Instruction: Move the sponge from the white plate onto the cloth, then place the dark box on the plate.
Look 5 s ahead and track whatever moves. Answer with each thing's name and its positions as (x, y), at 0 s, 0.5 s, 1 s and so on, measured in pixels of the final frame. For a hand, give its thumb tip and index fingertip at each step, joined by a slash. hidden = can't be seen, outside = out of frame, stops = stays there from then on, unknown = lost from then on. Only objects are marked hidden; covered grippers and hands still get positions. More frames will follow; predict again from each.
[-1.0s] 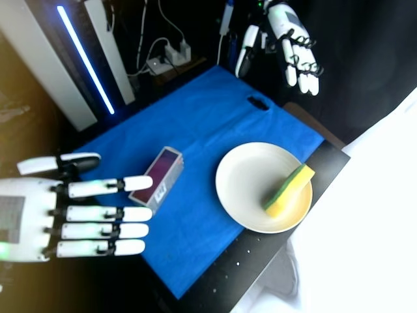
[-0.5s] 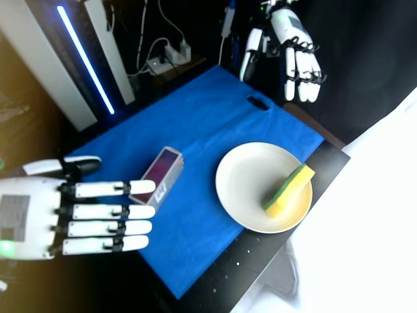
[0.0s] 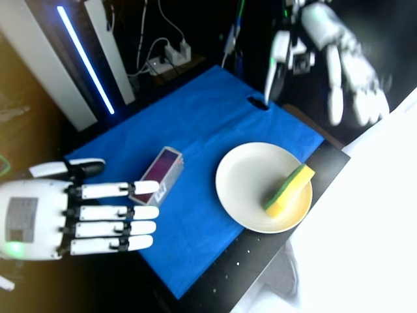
yellow and green sponge: (289, 190) (289, 190) (289, 190) (289, 190) (285, 180) (265, 152) (220, 100) (203, 100) (196, 101) stops
dark purple and grey box: (157, 180) (157, 180) (157, 180) (157, 180) (157, 180) (157, 180) (157, 180) (157, 180) (157, 180) (158, 179) (186, 158)
left robot hand: (104, 164)/(159, 186) (116, 164)/(173, 173) (117, 166)/(174, 173) (121, 160)/(177, 168) (123, 161)/(179, 166) (124, 157)/(180, 162) (124, 151)/(181, 157) (122, 156)/(179, 164) (132, 157)/(188, 170) (137, 173)/(181, 183) (166, 156)/(210, 161)
right robot hand: (268, 104)/(335, 124) (273, 157)/(331, 194) (279, 162)/(326, 192) (281, 170)/(310, 198) (287, 161)/(297, 181) (272, 132)/(279, 153) (229, 88)/(232, 103) (205, 82)/(226, 113) (199, 72)/(234, 99) (195, 64)/(237, 84) (193, 66)/(237, 84)

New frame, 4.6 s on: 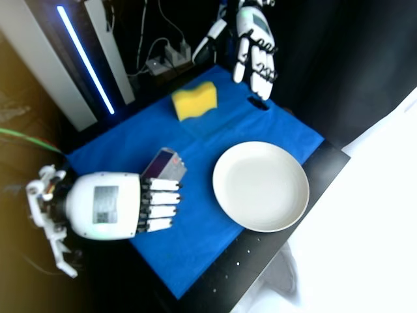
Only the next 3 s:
dark purple and grey box: (158, 179) (192, 153) (229, 140) (260, 169) (265, 175) stops
left robot hand: (138, 177)/(179, 186) (173, 151)/(217, 155) (211, 138)/(258, 141) (241, 165)/(293, 177) (237, 152)/(309, 169) (194, 125)/(261, 145) (99, 112)/(117, 134)
right robot hand: (194, 63)/(237, 82) (192, 67)/(237, 84) (190, 72)/(236, 88) (186, 79)/(233, 93) (187, 79)/(235, 94) (195, 60)/(251, 69) (209, 21)/(276, 17)

